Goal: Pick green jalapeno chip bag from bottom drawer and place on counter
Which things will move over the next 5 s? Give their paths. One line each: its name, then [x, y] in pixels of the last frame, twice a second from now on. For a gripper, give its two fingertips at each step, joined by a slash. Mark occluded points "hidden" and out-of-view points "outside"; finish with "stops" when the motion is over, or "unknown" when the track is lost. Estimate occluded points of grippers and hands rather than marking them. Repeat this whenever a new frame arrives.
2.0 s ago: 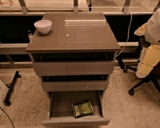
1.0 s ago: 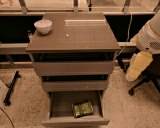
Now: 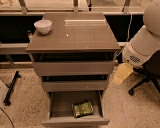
robot gripper with yellow fingers: [114, 85]/[124, 54] [110, 87]/[121, 58] [99, 91]/[113, 67] [92, 93]/[108, 76] [89, 94]/[106, 80] [85, 93]/[103, 84] [81, 91]/[99, 87] [79, 90]/[98, 89] [79, 90]/[98, 92] [78, 91]/[98, 95] [77, 93]/[97, 98]

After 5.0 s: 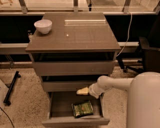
green jalapeno chip bag: [82, 109] [82, 109] [82, 109] [82, 109] [82, 109] [82, 109] [82, 110] [83, 110] [83, 110] [84, 109] [85, 105]
robot gripper with yellow fingers: [77, 93]/[97, 98] [75, 95]/[94, 102] [74, 97]/[92, 107] [73, 100]/[91, 111] [74, 103]/[90, 115] [75, 104]/[90, 116] [75, 105]/[90, 117] [77, 107]/[87, 116] [79, 110]/[84, 115] [81, 108]/[85, 112] [83, 105]/[86, 108]

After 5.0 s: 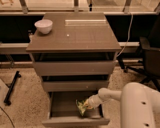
green jalapeno chip bag: [85, 105] [87, 101] [90, 99] [94, 90] [99, 79] [102, 73] [103, 71] [98, 66] [92, 59] [89, 49] [88, 40]
robot gripper with yellow fingers: [83, 105]/[86, 108] [86, 103]/[88, 104] [90, 101]/[91, 101] [94, 94]/[95, 93] [99, 85]/[100, 82] [102, 79]/[103, 76] [103, 77]/[104, 74] [99, 72]/[100, 70] [93, 65]/[94, 63] [90, 56]/[91, 53] [88, 46]/[90, 43]

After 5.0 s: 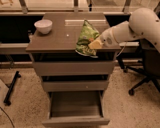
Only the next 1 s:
green jalapeno chip bag: [88, 40] [86, 34] [84, 32]
robot gripper with yellow fingers: [88, 46]/[90, 43] [87, 39]/[89, 37] [85, 36]/[86, 34]

